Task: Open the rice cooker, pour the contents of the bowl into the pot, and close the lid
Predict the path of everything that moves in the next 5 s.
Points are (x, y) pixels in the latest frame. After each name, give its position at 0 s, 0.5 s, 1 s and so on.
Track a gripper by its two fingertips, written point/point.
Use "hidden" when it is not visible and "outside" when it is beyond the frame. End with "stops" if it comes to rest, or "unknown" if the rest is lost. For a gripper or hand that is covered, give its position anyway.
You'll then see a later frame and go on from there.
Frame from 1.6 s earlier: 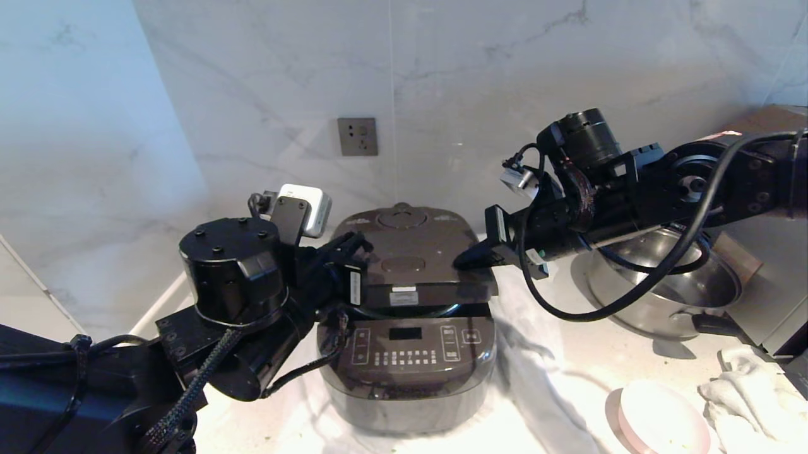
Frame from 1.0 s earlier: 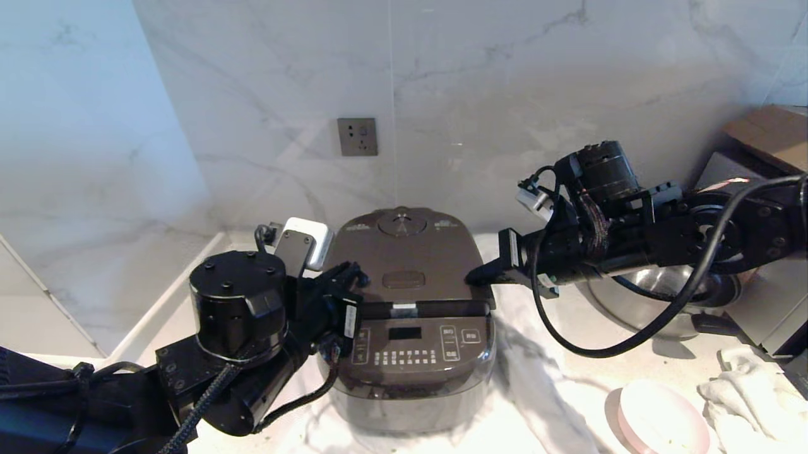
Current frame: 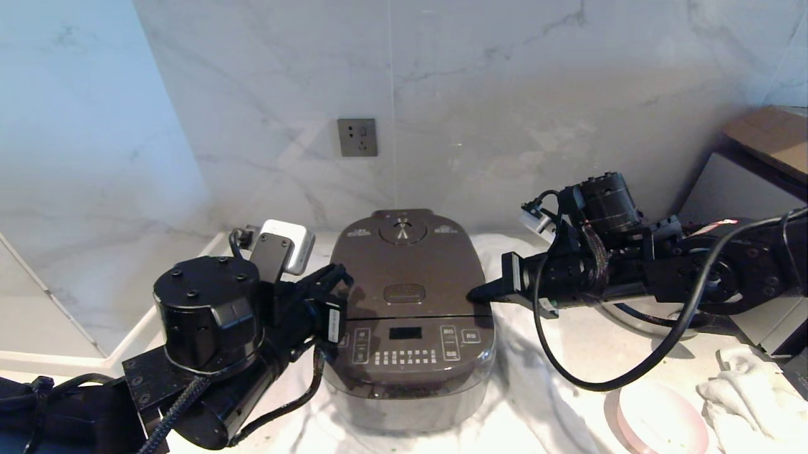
robot's left gripper: (330, 275)/(332, 275) (327, 271)/(329, 272) (326, 271)/(328, 272) (326, 272)/(328, 272) (327, 273)/(329, 274) (327, 278)/(329, 279) (327, 277)/(329, 277) (326, 273)/(328, 273) (223, 242)/(225, 242) outside outside
robot's right gripper: (473, 300)/(474, 300) (474, 311)/(475, 311) (473, 298)/(474, 299) (471, 278)/(472, 278) (473, 321)/(474, 321) (479, 330)/(479, 331) (482, 293)/(483, 294) (479, 278)/(480, 279) (501, 266)/(502, 267) (532, 257)/(533, 258) (547, 259)/(548, 260)

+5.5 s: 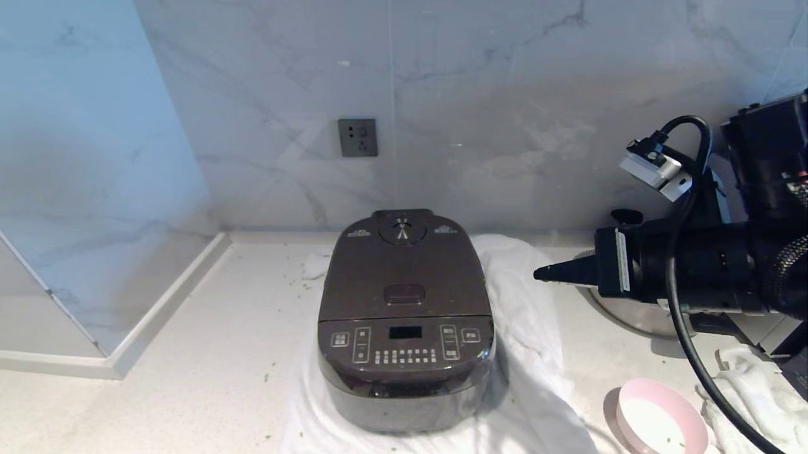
robot's right gripper: (540, 279)/(541, 279) (519, 315)/(520, 315) (470, 363)/(471, 363) (490, 344)/(491, 344) (485, 318)/(486, 318) (472, 321)/(473, 321) (462, 333)/(463, 333) (462, 336)/(463, 336) (469, 304)/(470, 304) (544, 247)/(545, 247) (695, 251)/(696, 251)

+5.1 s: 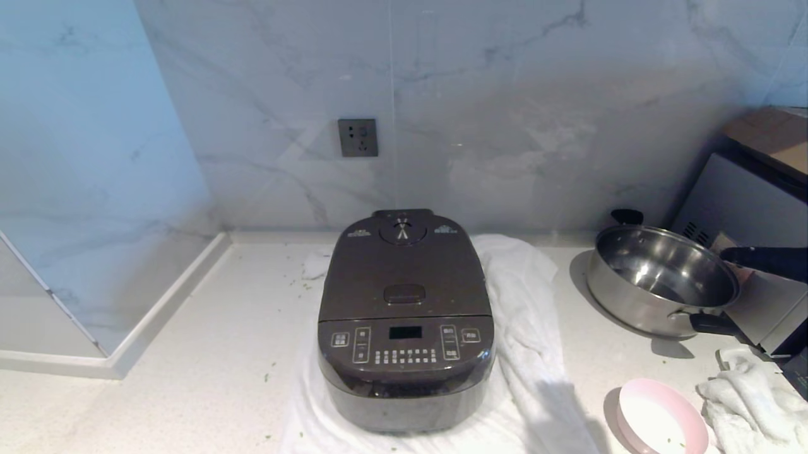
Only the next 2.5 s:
robot's right gripper: (722, 259)/(724, 260) outside outside outside outside outside

